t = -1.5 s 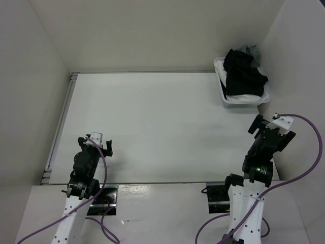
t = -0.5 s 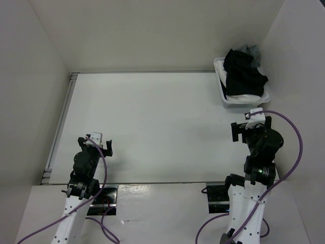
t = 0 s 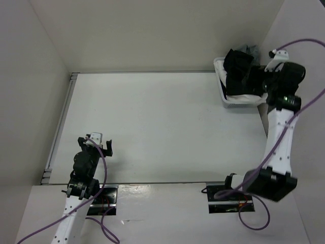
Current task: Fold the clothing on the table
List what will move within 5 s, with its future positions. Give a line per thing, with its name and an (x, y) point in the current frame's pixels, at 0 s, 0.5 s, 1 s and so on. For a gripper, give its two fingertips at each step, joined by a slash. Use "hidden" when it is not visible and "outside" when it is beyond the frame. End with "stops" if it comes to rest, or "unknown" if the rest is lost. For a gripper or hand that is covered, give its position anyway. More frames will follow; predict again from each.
black pleated skirt: (243, 75) (243, 75) (243, 75) (243, 75) (241, 60) (184, 138) (177, 147) stops
robot's left gripper: (93, 137)/(111, 139) (93, 137)/(111, 139) (93, 137)/(111, 139) (93, 137)/(111, 139) (93, 137)/(111, 139) (93, 137)/(111, 139) (93, 137)/(111, 139) (93, 137)/(111, 139) (78, 120)/(99, 121) (74, 100)/(95, 101) (82, 119)/(101, 121)
robot's right gripper: (243, 81)/(263, 81) (233, 79)/(249, 80) (235, 79)/(250, 79) (240, 74)/(240, 74) (243, 33)/(243, 33) (209, 71)/(225, 65) (220, 100)/(237, 94) (225, 113)/(242, 108) (222, 117)/(238, 111) (200, 119)/(213, 112) (185, 149)/(192, 140)

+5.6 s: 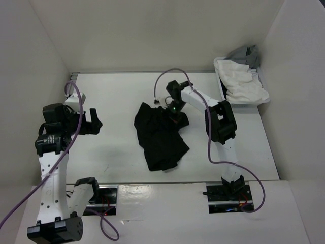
black pleated skirt: (160, 134) (154, 119) (148, 103) (147, 102) (147, 102) (147, 102) (147, 102) (147, 102) (148, 102) (170, 93) (192, 86)
robot's left gripper: (83, 122)/(101, 123) (80, 122)/(98, 122) (79, 122)/(97, 122) (79, 122)/(97, 122) (78, 122)/(96, 122) stops
robot's right gripper: (171, 130)/(171, 130) (159, 106)/(170, 99) (173, 116)/(185, 108) (173, 113)/(184, 107) (171, 113)/(181, 108) (168, 117)/(177, 111) (169, 116)/(176, 112) (171, 114)/(173, 113) (173, 111)/(173, 111) (184, 77)/(184, 77) (197, 60)/(197, 60)

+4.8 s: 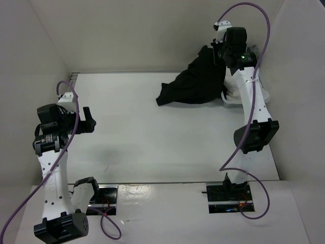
black pleated skirt: (198, 82) (166, 94) (135, 109) (150, 117) (148, 115) (138, 132) (135, 133) (135, 133) (134, 135) (134, 136) (134, 138)
robot's left gripper: (76, 122)/(95, 122) (73, 123)/(92, 122) (72, 124)/(91, 122) (90, 121)/(106, 125) (96, 118)/(111, 124) (102, 100)/(116, 107) (111, 113)/(122, 121) (120, 114)/(127, 126) (124, 115)/(128, 128) (125, 113)/(127, 127) (129, 119)/(129, 125)
robot's right gripper: (214, 57)/(214, 57) (146, 84)/(146, 84) (154, 73)/(154, 73) (166, 86)/(166, 86) (152, 86)/(152, 86) (138, 129)/(138, 129) (131, 114)/(131, 114) (131, 119)/(131, 119) (130, 125)/(130, 125) (131, 129)/(131, 129) (132, 129)/(132, 129)

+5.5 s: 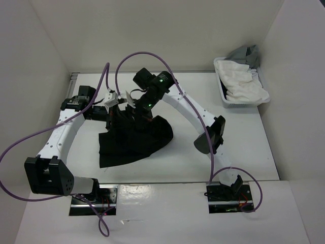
black pleated skirt: (134, 140) (134, 140) (133, 138) (132, 130) (122, 129) (119, 122) (123, 122) (125, 124) (125, 126) (125, 126) (131, 126)
robot's left gripper: (133, 125)/(133, 125) (133, 126)/(133, 126) (132, 128)/(132, 128) (119, 102)/(119, 102) (117, 101)/(117, 101) (116, 85)/(116, 85) (117, 88)/(117, 88) (117, 90)/(117, 90) (118, 92)/(118, 92) (118, 92)/(118, 92) (118, 95)/(118, 95)
robot's right gripper: (136, 129)/(136, 129) (144, 122)/(147, 109) (183, 90)/(196, 80) (176, 123)/(184, 115) (167, 132)/(171, 127) (164, 127)/(166, 123) (164, 126)/(164, 122) (161, 116)/(159, 112) (160, 113)/(158, 110) (155, 115)/(154, 114) (161, 106)/(161, 106)

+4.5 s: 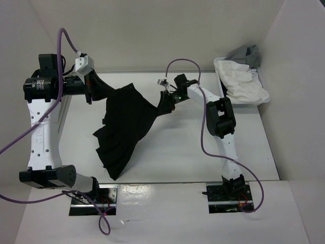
black pleated skirt: (125, 126) (130, 126) (144, 96) (151, 111) (154, 133) (156, 136) (156, 135) (155, 135) (156, 141) (153, 133) (152, 131)
robot's left gripper: (118, 92)/(118, 92) (118, 95)/(118, 95) (114, 85)/(114, 85) (116, 98)/(116, 98) (117, 128)/(117, 128) (116, 118)/(116, 118) (111, 93)/(111, 93) (114, 120)/(114, 120) (115, 109)/(115, 109) (120, 112)/(120, 112) (109, 96)/(113, 95)
robot's right gripper: (155, 115)/(154, 114) (160, 109)/(160, 109) (186, 72)/(186, 72) (197, 87)/(197, 87) (204, 104)/(204, 104) (203, 103)/(203, 103) (203, 83)/(203, 83) (209, 102)/(209, 102) (202, 98)/(202, 98) (186, 105)/(186, 105) (186, 88)/(196, 84)

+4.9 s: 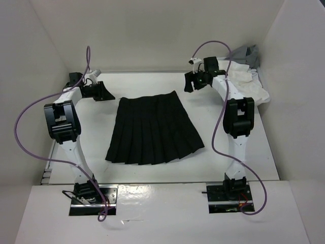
black pleated skirt: (152, 131) (152, 131) (152, 131) (152, 131) (153, 131) (154, 134) (155, 140) (156, 147) stops
robot's left gripper: (112, 98)/(115, 98) (88, 85)/(98, 86) (78, 105)/(96, 106) (74, 120)/(92, 121) (74, 122)/(92, 122) (73, 122)/(91, 122) (79, 120)/(95, 121) (79, 117)/(95, 118) (86, 114)/(101, 117) (118, 100)/(126, 105) (126, 101)/(130, 104)
robot's right gripper: (185, 90)/(194, 86) (189, 87)/(204, 80) (192, 112)/(205, 104) (161, 127)/(171, 117) (161, 123)/(172, 115) (166, 130)/(177, 122) (169, 143)/(178, 132) (171, 152)/(176, 138) (167, 145)/(170, 130) (193, 120)/(203, 109) (205, 121)/(217, 114)

